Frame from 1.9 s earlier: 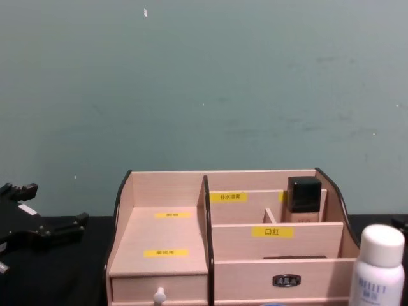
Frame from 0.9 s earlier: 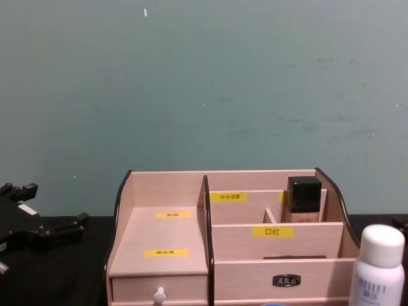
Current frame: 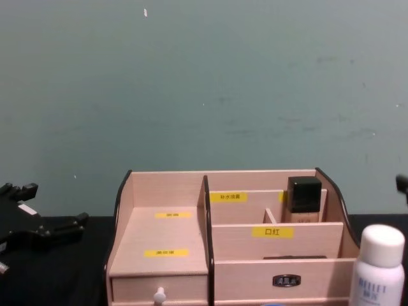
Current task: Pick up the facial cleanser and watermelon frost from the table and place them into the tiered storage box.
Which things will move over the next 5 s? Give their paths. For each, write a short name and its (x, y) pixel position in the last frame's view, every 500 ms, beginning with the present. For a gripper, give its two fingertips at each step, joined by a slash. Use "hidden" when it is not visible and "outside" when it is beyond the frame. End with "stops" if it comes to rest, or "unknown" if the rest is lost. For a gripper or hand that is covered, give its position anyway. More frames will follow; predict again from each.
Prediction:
white spray bottle: (375, 291) (375, 291) (375, 291) (375, 291) (375, 291) (375, 291) (375, 291) (376, 290) (378, 289) (376, 275) (356, 203)
robot's right gripper: (399, 186)/outside outside (406, 234)/outside outside outside (347, 302)/(389, 270) (342, 302)/(384, 269) (349, 294)/(377, 272) (350, 293)/(376, 273) (349, 271)/(374, 250) (324, 192)/(350, 173)

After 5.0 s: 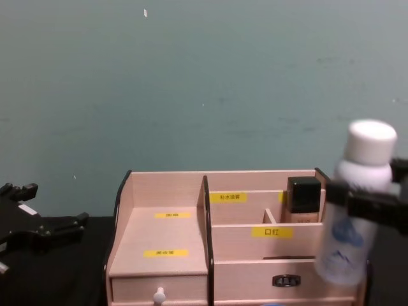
white spray bottle: (356, 203) (297, 149) (269, 151) (260, 156) (256, 161) (252, 169) (248, 181) (244, 193) (243, 199) stops
robot's right gripper: (324, 192)/(350, 173) (268, 142)/(295, 126) (240, 144)/(266, 130) (238, 151)/(263, 137) (233, 154)/(257, 141) (229, 168)/(253, 155) (228, 192)/(252, 179) (228, 192)/(251, 179) (222, 196)/(260, 175) (240, 170)/(281, 144) (259, 209)/(308, 173)

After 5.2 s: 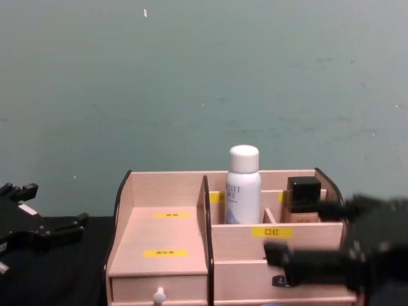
clear jar with blue lid: (272, 305) (272, 305) (272, 305) (272, 305) (272, 305) (272, 305) (272, 305) (272, 305) (253, 288) (222, 259) (191, 229)
robot's right gripper: (268, 258)/(318, 216) outside outside outside outside outside outside outside outside/(269, 278) (169, 226)/(210, 199) (151, 215)/(190, 193)

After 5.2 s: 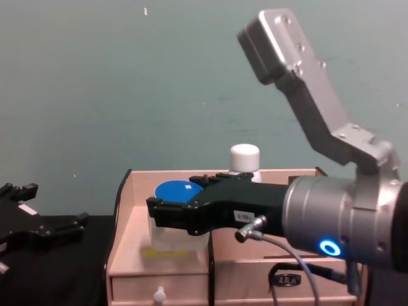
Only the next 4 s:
clear jar with blue lid: (178, 217) (177, 220) (175, 229) stops
robot's right gripper: (151, 213)/(189, 192) (151, 216)/(187, 197) (149, 217)/(189, 196) (145, 213)/(195, 186) (176, 156)/(228, 127) (303, 96)/(360, 69) (393, 118)/outside outside outside

